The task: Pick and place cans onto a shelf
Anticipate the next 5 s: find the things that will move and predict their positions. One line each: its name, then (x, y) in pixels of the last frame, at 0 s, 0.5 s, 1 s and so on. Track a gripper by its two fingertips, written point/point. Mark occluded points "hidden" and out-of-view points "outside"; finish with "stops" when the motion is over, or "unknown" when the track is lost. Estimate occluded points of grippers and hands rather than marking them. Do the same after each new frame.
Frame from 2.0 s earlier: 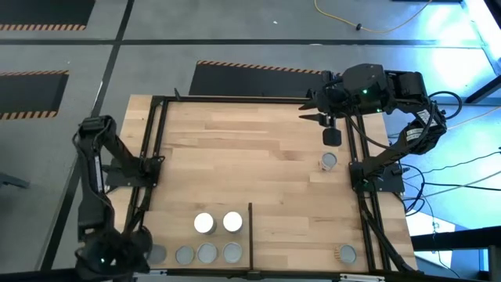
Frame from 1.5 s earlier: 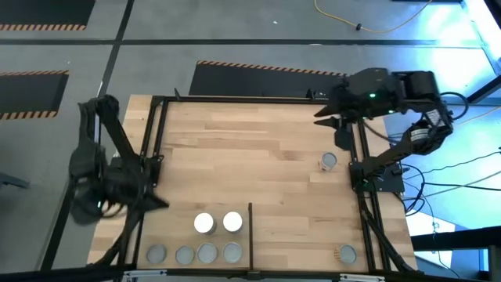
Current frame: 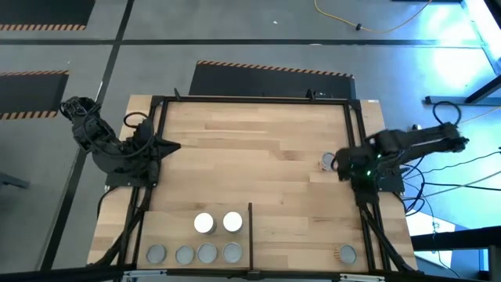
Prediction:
orange-labelled can with grey lid: (345, 254) (345, 254) (345, 254) (347, 255) (348, 255) (348, 255) (348, 256) (342, 255) (326, 239) (298, 183) (262, 170)
robot's left gripper: (181, 146)/(182, 147) (177, 165)/(177, 165) (177, 162)/(177, 162) stops
robot's right gripper: (358, 205)/(357, 201) (346, 227)/(345, 223) (349, 247)/(347, 243) (344, 251)/(343, 247) (348, 252)/(347, 247) (345, 247)/(344, 242) (344, 250)/(343, 247) (339, 247)/(339, 247) (329, 234)/(329, 233) (306, 179)/(306, 178) (262, 143)/(262, 143)

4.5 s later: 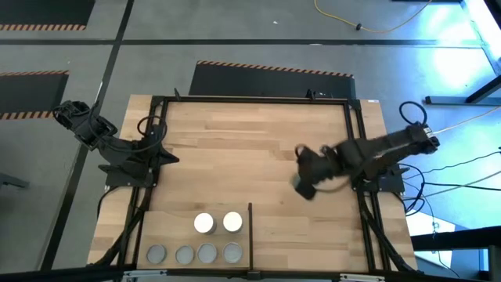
orange-labelled can with grey lid: (298, 183) (262, 170) (225, 157) (230, 169) (233, 172) stops
robot's left gripper: (180, 161)/(180, 161) (180, 161)/(180, 161) (180, 161)/(180, 161) (180, 161)/(180, 161) (181, 161)/(181, 162) (181, 161)/(181, 162) (181, 161)/(180, 162) (181, 159)/(180, 159) (193, 146)/(193, 146) (207, 151)/(206, 153) (221, 170)/(220, 171)
robot's right gripper: (306, 179)/(306, 178) (262, 143)/(262, 143) (231, 151)/(231, 150) (232, 163)/(232, 163) (235, 168)/(235, 166) (234, 168)/(234, 166) (228, 160)/(228, 157) (230, 140)/(231, 137) (246, 124)/(246, 121) (256, 126)/(256, 123) (281, 122)/(280, 119)

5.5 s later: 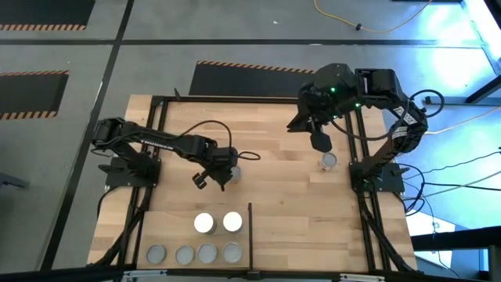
robot's left gripper: (223, 175)/(223, 175) (227, 169)/(226, 170) (228, 175)/(228, 175) (234, 170)/(234, 170) (231, 170)/(230, 172) (227, 177)/(226, 178) stops

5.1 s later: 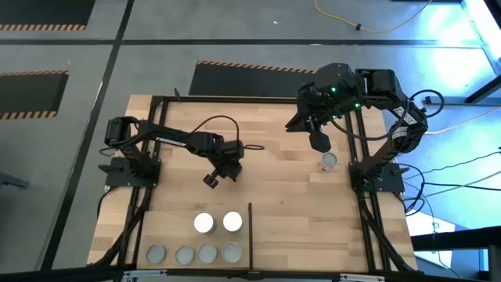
orange-labelled can with grey lid: (233, 169) (219, 155) (195, 165) (172, 178) (162, 199) (166, 216) (166, 221) (159, 222) (154, 223) stops
robot's left gripper: (229, 175)/(229, 175) (218, 167)/(218, 167) (191, 150)/(191, 150) (169, 172)/(169, 172) (161, 202)/(161, 202) (164, 217)/(164, 217) (166, 224)/(166, 224) (161, 223)/(161, 223) (156, 226)/(156, 226) stops

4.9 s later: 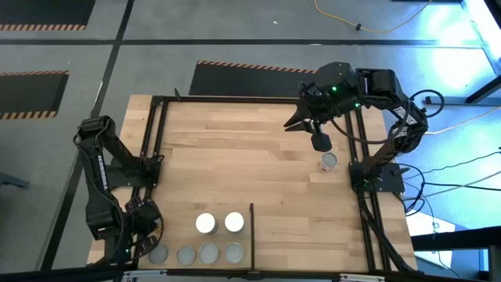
robot's left gripper: (157, 226)/(158, 227) (156, 226)/(157, 228) (154, 228)/(154, 230) (168, 183)/(169, 186) (169, 149)/(169, 152) (169, 146)/(169, 148) (169, 143)/(170, 146) stops
robot's right gripper: (285, 131)/(284, 128) (285, 131)/(284, 127) (284, 131)/(283, 127) (292, 130)/(292, 126) (301, 121)/(303, 119) (320, 140)/(322, 139) (325, 156)/(328, 156) (324, 165)/(326, 164) stops

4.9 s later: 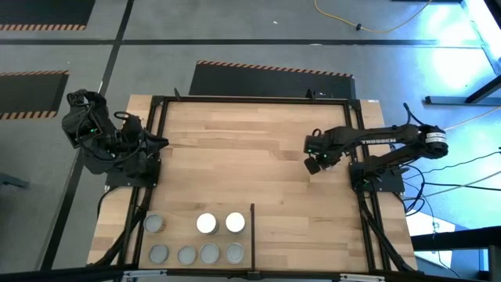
pale-labelled can with grey lid: (327, 161) (327, 160) hidden hidden (241, 137) (222, 154) (221, 171) stops
robot's right gripper: (323, 165)/(326, 164) (324, 163)/(326, 162) (317, 157)/(318, 157) (290, 140)/(290, 140) (245, 139)/(245, 139) (225, 155)/(225, 155) (225, 172)/(225, 172) (229, 180)/(229, 180) (229, 179)/(228, 178) (219, 163)/(217, 161) (233, 127)/(233, 124)

